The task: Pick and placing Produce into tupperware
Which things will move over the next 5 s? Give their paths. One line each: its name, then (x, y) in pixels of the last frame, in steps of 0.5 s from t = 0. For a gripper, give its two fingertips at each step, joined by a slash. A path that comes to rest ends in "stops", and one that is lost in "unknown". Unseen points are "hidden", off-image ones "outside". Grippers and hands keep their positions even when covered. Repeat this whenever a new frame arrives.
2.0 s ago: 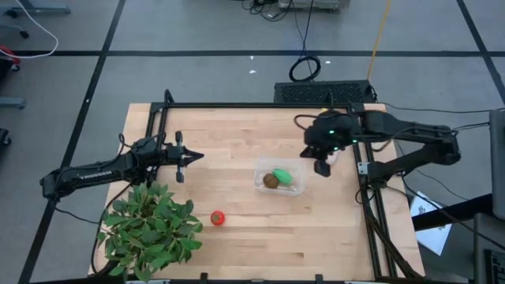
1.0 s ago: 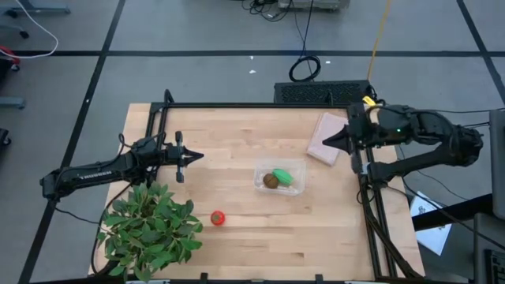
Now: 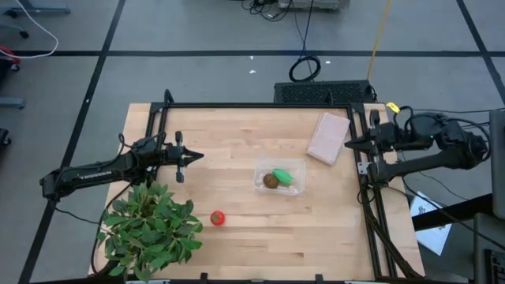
robot's left gripper: (204, 155)/(204, 156) (204, 155)/(204, 156) (204, 155)/(204, 156) (203, 149)/(204, 150) (203, 146)/(203, 147) (203, 145)/(203, 146) (203, 147)/(203, 148) (204, 156)/(204, 157) (213, 160)/(212, 161) (227, 174)/(226, 175) (231, 189)/(231, 190)
robot's right gripper: (345, 145)/(345, 145) (342, 155)/(342, 155) (334, 157)/(334, 157) (327, 152)/(327, 152) (320, 153)/(320, 153) (316, 157)/(316, 157) stops

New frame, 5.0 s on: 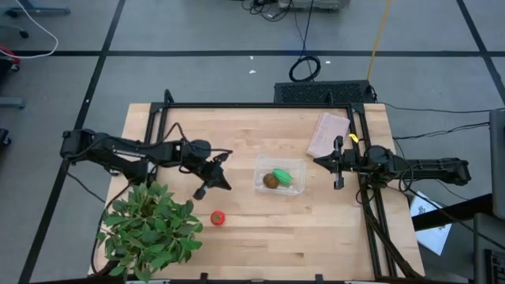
robot's left gripper: (231, 189)/(231, 190) (232, 191)/(232, 192) (228, 204)/(227, 205) (225, 210)/(225, 211) (227, 206)/(227, 207) (224, 210)/(223, 211) (219, 220)/(219, 221) (217, 215)/(217, 216) (218, 214)/(218, 214) (219, 212)/(218, 213) (220, 209)/(216, 215)

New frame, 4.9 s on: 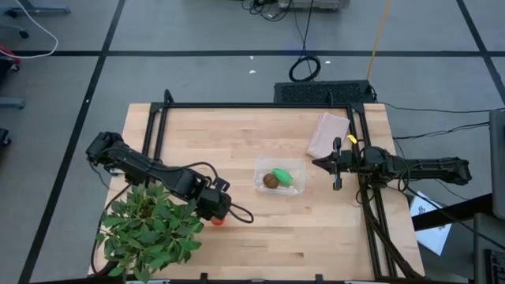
robot's left gripper: (220, 210)/(217, 214) (221, 208)/(216, 217) (226, 209)/(218, 221) (228, 212)/(219, 224) (227, 213)/(219, 225) (222, 211)/(215, 224) (225, 214)/(218, 227) (225, 214)/(218, 227) (223, 213)/(217, 224) (224, 209)/(217, 219) (224, 202)/(217, 213)

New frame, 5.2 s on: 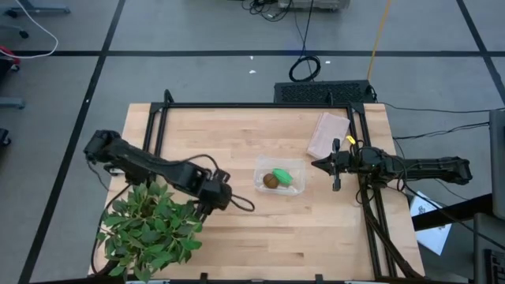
red tomato: hidden hidden (211, 177) (206, 171) (202, 168) (201, 169) (200, 170) (205, 173) stops
robot's left gripper: (225, 197)/(218, 208) (221, 184)/(215, 196) (217, 171)/(211, 184) (208, 162)/(203, 176) (203, 159)/(198, 173) (202, 160)/(199, 175) (201, 163)/(198, 178) (205, 167)/(203, 181) stops

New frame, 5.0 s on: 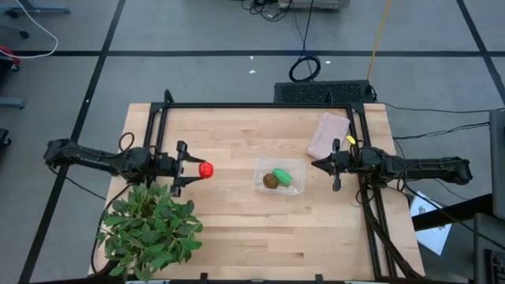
red tomato: (206, 170) (216, 157) (237, 150) (260, 144) (269, 148) (267, 158) (267, 160) (269, 162) (270, 167) stops
robot's left gripper: (205, 164)/(204, 178) (212, 151)/(211, 166) (237, 140)/(235, 155) (261, 136)/(257, 150) (273, 140)/(269, 152) (271, 151)/(267, 161) (270, 155)/(266, 165) (274, 156)/(269, 166) (273, 162)/(268, 172) (273, 161)/(269, 171) (277, 160)/(274, 170)

